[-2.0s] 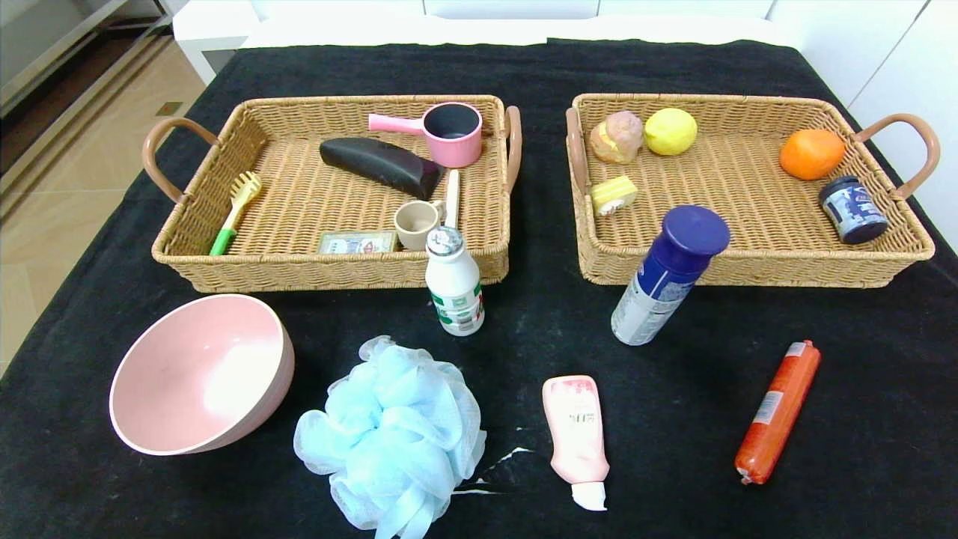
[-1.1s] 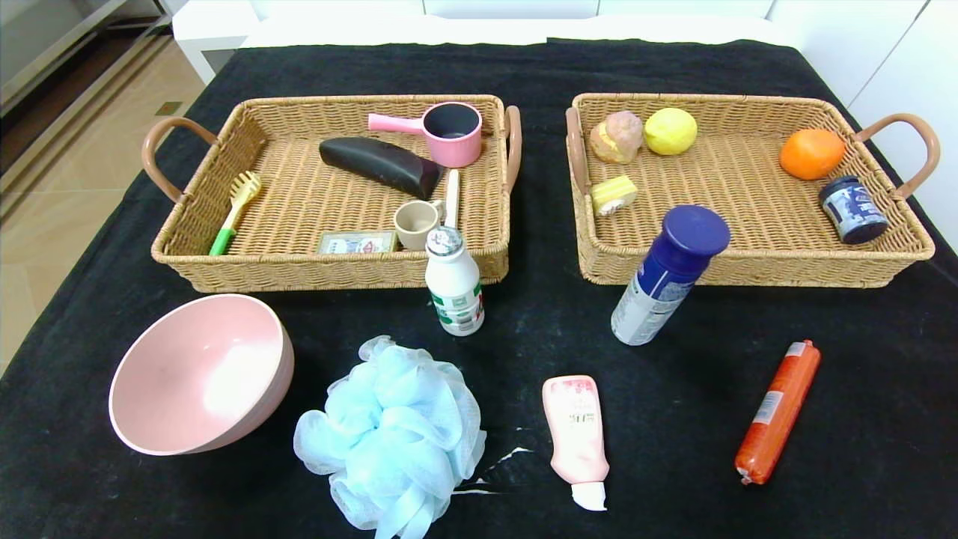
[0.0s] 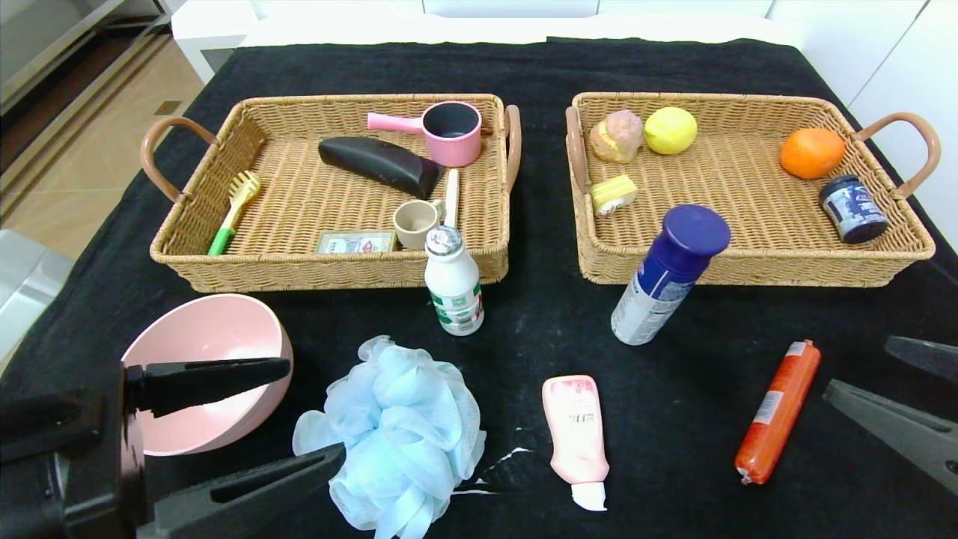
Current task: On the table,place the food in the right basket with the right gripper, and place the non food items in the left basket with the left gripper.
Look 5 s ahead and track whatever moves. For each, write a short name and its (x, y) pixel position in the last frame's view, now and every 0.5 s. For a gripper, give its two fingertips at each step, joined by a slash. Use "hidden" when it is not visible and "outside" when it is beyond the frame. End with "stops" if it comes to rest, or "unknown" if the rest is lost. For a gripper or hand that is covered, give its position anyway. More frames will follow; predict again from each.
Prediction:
orange wrapped sausage: (778, 412) (778, 412) (778, 412) (778, 412) (778, 412) (778, 412) (778, 412) (780, 413) (782, 415) (782, 417) (789, 390)
left gripper: (290, 365)/(344, 452) (302, 353)/(364, 427) (304, 353)/(365, 427) (301, 354)/(362, 429) (298, 355)/(358, 432) (294, 356)/(353, 435) (290, 357)/(348, 438) (288, 361)/(347, 443) (288, 363)/(348, 447) stops
right gripper: (826, 389)/(886, 344) (815, 384)/(878, 342) (825, 376)/(906, 352) (821, 352)/(889, 357) (781, 357)/(846, 380) (749, 371)/(816, 400) (736, 379)/(805, 410) (742, 386)/(800, 410) (757, 393)/(797, 407) (760, 395)/(797, 406) (767, 371)/(804, 380)

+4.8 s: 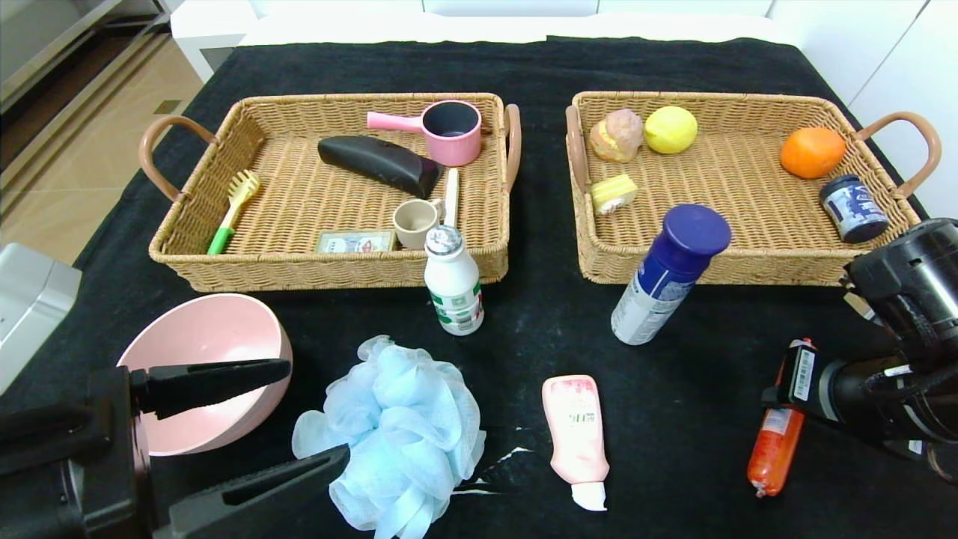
orange wrapped sausage: (783, 418) (798, 349) (813, 280) (789, 199) (775, 144) (759, 152) (740, 162) (715, 174) (700, 181) stops
right gripper: (762, 397)/(798, 406) (775, 333)/(813, 341) (789, 269)/(828, 277) (770, 185)/(806, 194) (756, 136)/(789, 147) (741, 145)/(774, 154) (730, 150)/(767, 158) (726, 150)/(773, 156) (723, 165)/(780, 169) (724, 207)/(787, 206) (732, 279)/(800, 258)

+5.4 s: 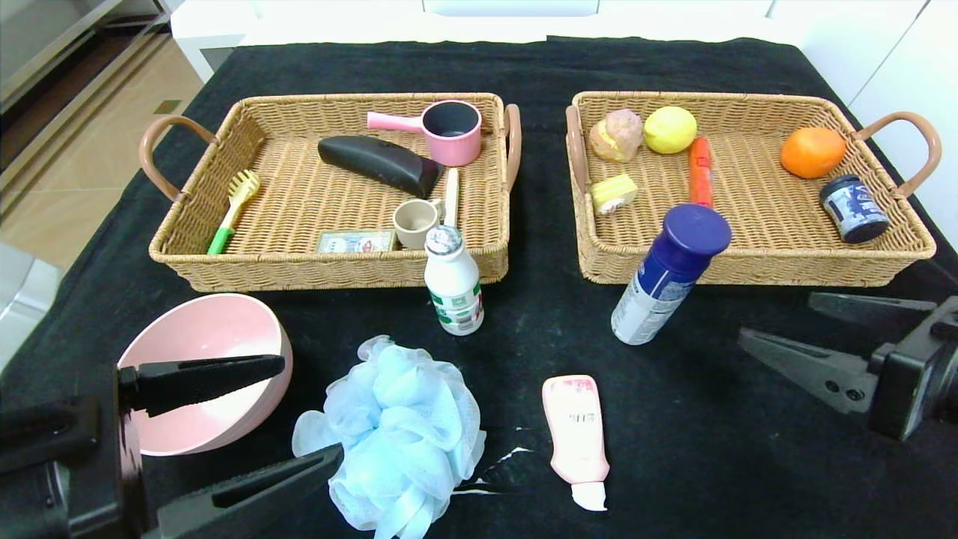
tall blue and white bottle: (669, 275) (669, 275) (669, 275) (669, 275) (669, 275) (669, 275) (674, 273) (679, 269) (678, 269) (697, 268) (738, 236)
right gripper: (739, 337)/(810, 299) (702, 325)/(774, 288) (665, 313)/(739, 277) (638, 293)/(715, 263) (625, 274)/(705, 251) (619, 269)/(698, 249) (623, 268)/(693, 252) (632, 266)/(692, 252) (632, 266)/(692, 252) (647, 266)/(708, 250) (684, 233)/(745, 219)

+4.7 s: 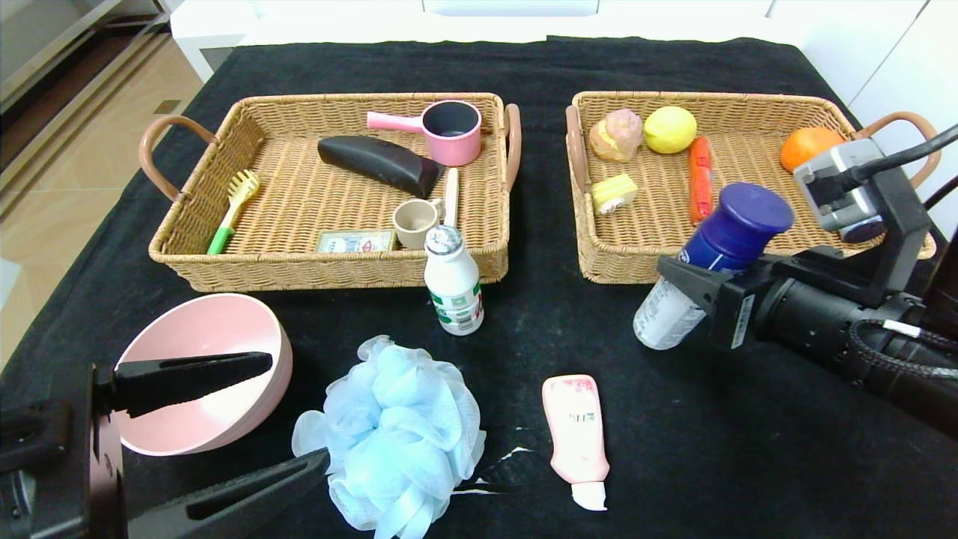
tall blue and white bottle: (711, 266) (762, 208) (812, 150) (821, 119) (806, 117) (792, 124) (779, 140) stops
right gripper: (659, 265)/(720, 249) (706, 206)/(767, 193) (753, 146)/(814, 137) (770, 113)/(826, 107) (764, 110)/(816, 104) (755, 117)/(806, 111) (742, 126)/(804, 115) (732, 141)/(802, 126) (736, 183)/(808, 168) (717, 257)/(784, 220) (688, 339)/(749, 273)

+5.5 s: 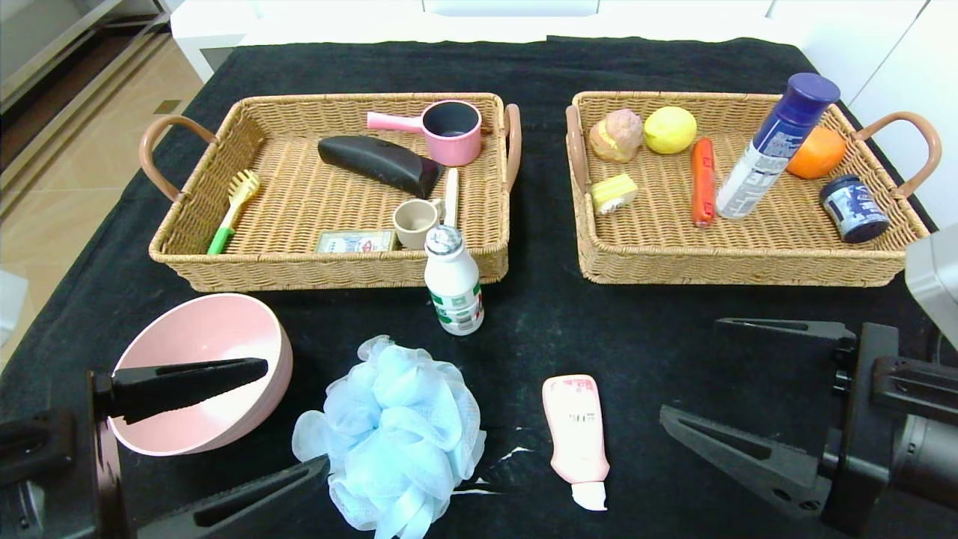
light blue bath pouf: (394, 436) (394, 436) (394, 436) (394, 436) (394, 436) (394, 436) (401, 435) (405, 437) (409, 436) (415, 434) (418, 433)
left gripper: (268, 367)/(329, 463) (252, 366)/(323, 453) (235, 366)/(316, 442) (238, 366)/(326, 434) (285, 386)/(369, 464) (324, 400)/(406, 481) (349, 404)/(431, 471) (361, 408)/(441, 474) (368, 418)/(432, 474) (377, 429)/(417, 469) (383, 437)/(409, 467)
right gripper: (662, 416)/(716, 322) (689, 416)/(740, 321) (715, 416)/(765, 320) (739, 415)/(786, 316) (759, 408)/(804, 307) (772, 404)/(814, 302) (772, 400)/(815, 301) (769, 403)/(812, 304) (765, 407)/(809, 307) (760, 410)/(805, 310) (757, 413)/(803, 313)

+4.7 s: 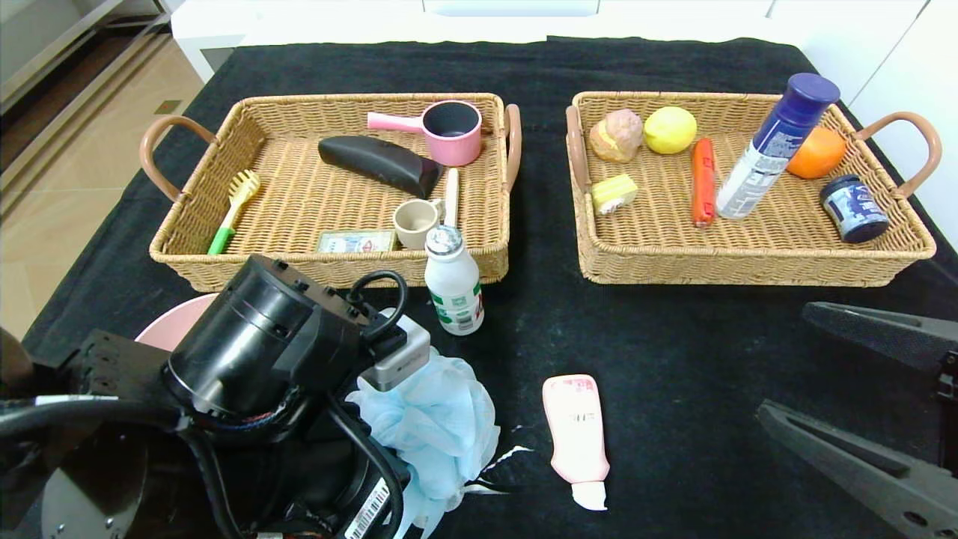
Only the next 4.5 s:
light blue bath pouf: (418, 433) (416, 427) (412, 410) (383, 386) (329, 344) (289, 253) (283, 188) (292, 145) (305, 144) (320, 154)
left gripper: (382, 434)/(410, 467) (379, 432)/(405, 463) (368, 418)/(394, 449) (333, 407)/(361, 431) (296, 364)/(317, 385) (276, 278)/(292, 295) (281, 211)/(294, 227) (295, 161)/(307, 178) (311, 151)/(322, 168) (327, 151)/(338, 168)

